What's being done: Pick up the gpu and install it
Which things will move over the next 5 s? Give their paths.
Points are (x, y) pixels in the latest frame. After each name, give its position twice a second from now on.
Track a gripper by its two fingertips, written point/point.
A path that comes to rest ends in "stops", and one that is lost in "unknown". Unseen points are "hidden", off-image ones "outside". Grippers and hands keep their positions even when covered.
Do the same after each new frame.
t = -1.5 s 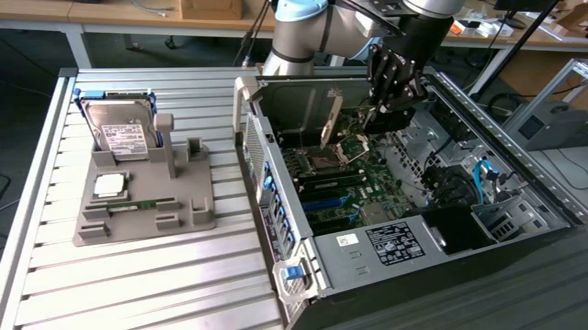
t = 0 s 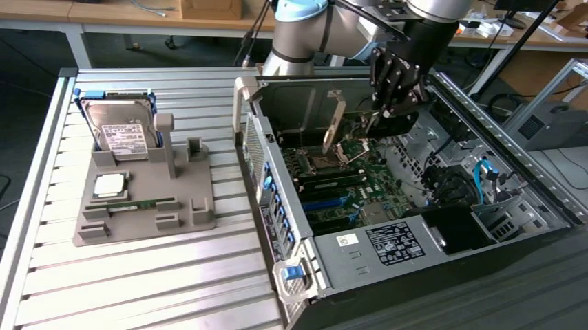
black GPU card with metal bracket: (372, 122) (373, 124) (374, 127) (376, 129) (377, 131) (378, 133) (379, 136) (379, 137) (380, 140) stops
gripper: (375, 116)/(379, 123) (376, 118)/(380, 125) (377, 121)/(382, 128) (378, 123)/(383, 130) (379, 125)/(384, 132) (380, 127)/(384, 135) (380, 129)/(385, 137) (381, 132)/(386, 139) (381, 133)/(386, 141) stops

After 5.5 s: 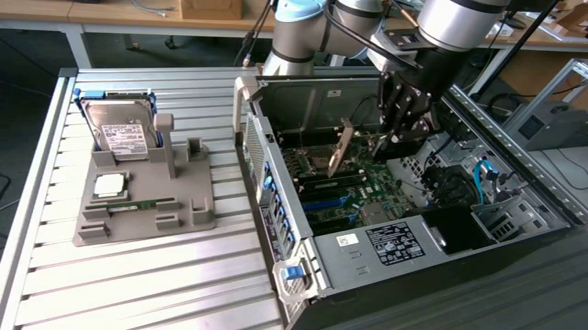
black GPU card with metal bracket: (381, 146) (381, 148) (382, 150) (382, 152) (382, 154) (382, 156) (382, 157) (382, 159) (381, 160) (380, 162) (378, 163)
gripper: (382, 139)/(387, 147) (382, 141)/(387, 149) (382, 143)/(387, 151) (383, 145)/(388, 153) (383, 148)/(388, 156) (383, 150)/(388, 158) (383, 152)/(388, 160) (383, 153)/(388, 161) (382, 155)/(387, 163) stops

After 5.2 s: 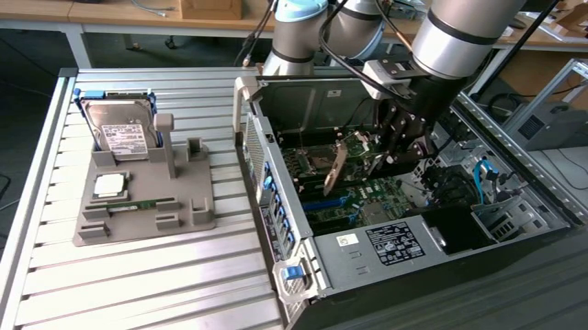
black GPU card with metal bracket: (377, 164) (374, 166) (373, 167) (372, 167) (371, 168) (369, 169) (367, 171) (364, 173) (362, 173) stops
gripper: (378, 158)/(383, 166) (374, 161)/(379, 169) (374, 162)/(378, 171) (373, 163)/(378, 171) (371, 164)/(376, 172) (369, 165)/(374, 173) (367, 167)/(372, 175) (365, 168)/(370, 176) (363, 169)/(367, 177) stops

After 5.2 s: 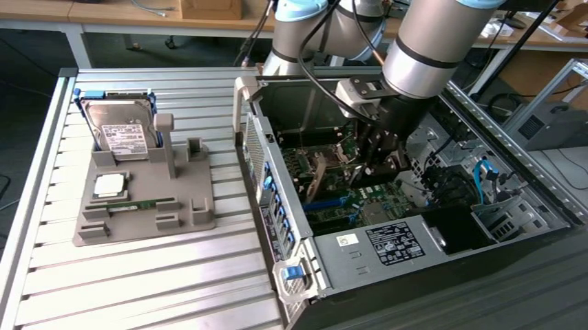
black GPU card with metal bracket: (356, 173) (354, 173) (351, 172) (349, 171) (347, 171) (345, 171) (342, 171) (341, 172) stops
gripper: (358, 169)/(362, 177) (356, 168)/(360, 177) (354, 168)/(358, 176) (351, 167)/(355, 175) (349, 167)/(353, 175) (347, 168)/(351, 176) (344, 169)/(348, 177) (343, 169)/(347, 178) stops

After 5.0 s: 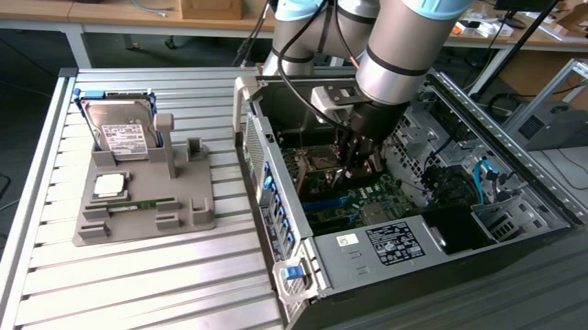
black GPU card with metal bracket: (337, 172) (335, 173) (334, 174) (332, 175) (329, 176) (327, 177) (325, 177) stops
gripper: (340, 172)/(344, 180) (338, 173)/(341, 181) (336, 174)/(340, 182) (334, 175)/(338, 183) (331, 176)/(335, 184) (329, 177)/(333, 185) (328, 178)/(331, 186) (327, 179)/(331, 187) stops

